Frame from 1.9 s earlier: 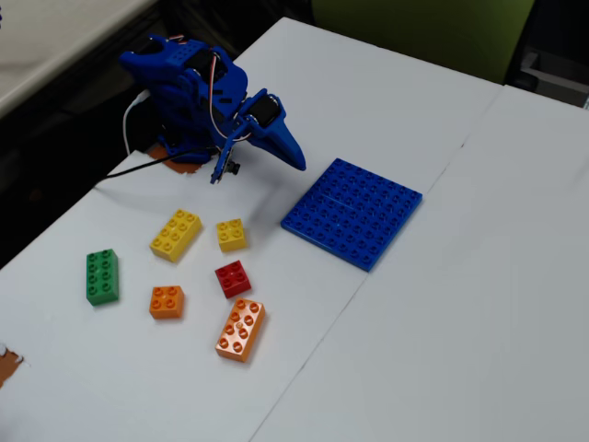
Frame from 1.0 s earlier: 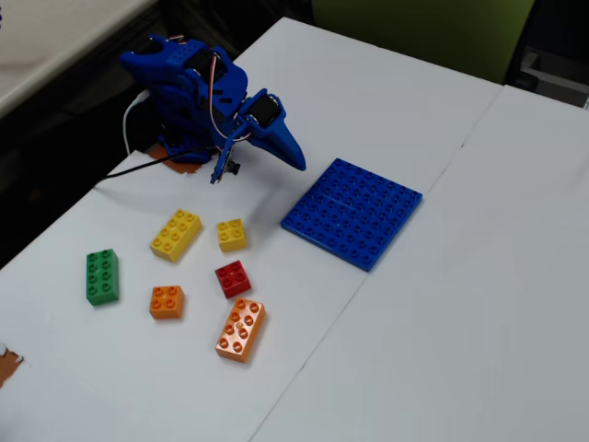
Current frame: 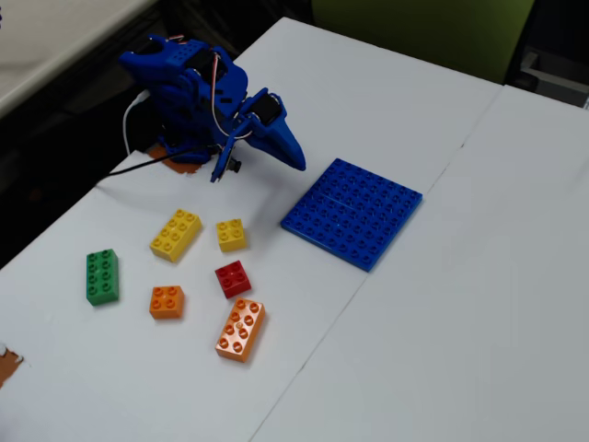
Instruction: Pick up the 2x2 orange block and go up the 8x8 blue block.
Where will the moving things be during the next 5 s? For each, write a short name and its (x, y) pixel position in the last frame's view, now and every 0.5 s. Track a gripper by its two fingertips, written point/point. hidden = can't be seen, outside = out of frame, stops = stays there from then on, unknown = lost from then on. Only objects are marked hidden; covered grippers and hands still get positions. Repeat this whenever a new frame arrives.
blue robot gripper: (303, 170)/(305, 168) (282, 167)/(286, 164) (252, 182)/(257, 178) (209, 224)/(214, 220) (172, 265)/(179, 262) (165, 296)/(176, 295) (155, 298)/(182, 294) (151, 301)/(184, 295) (147, 303)/(185, 296) (144, 305)/(187, 297) (146, 307)/(180, 301)

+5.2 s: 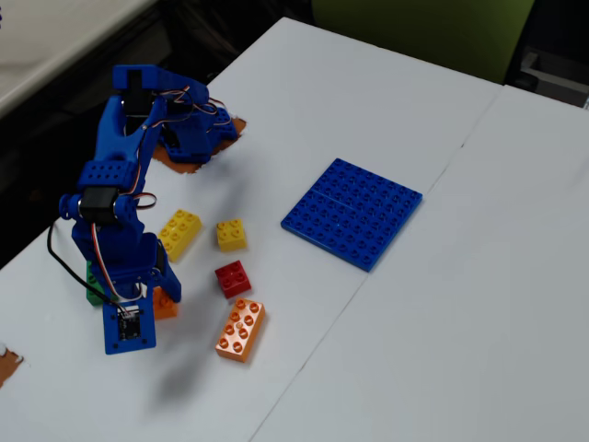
small orange 2x2 block: (161, 303) (160, 302) (204, 256) (248, 210) (303, 152) (341, 132) (356, 146) (350, 156) (350, 164) (350, 168) (350, 171)
blue robot gripper: (146, 308)/(177, 302) (146, 306)/(178, 300) (189, 262)/(222, 252) (231, 219)/(265, 204) (287, 163)/(317, 141) (329, 143)/(352, 121) (346, 156)/(366, 133) (341, 166)/(360, 143) (340, 174)/(359, 152) (340, 179)/(359, 157) (340, 181)/(359, 159)

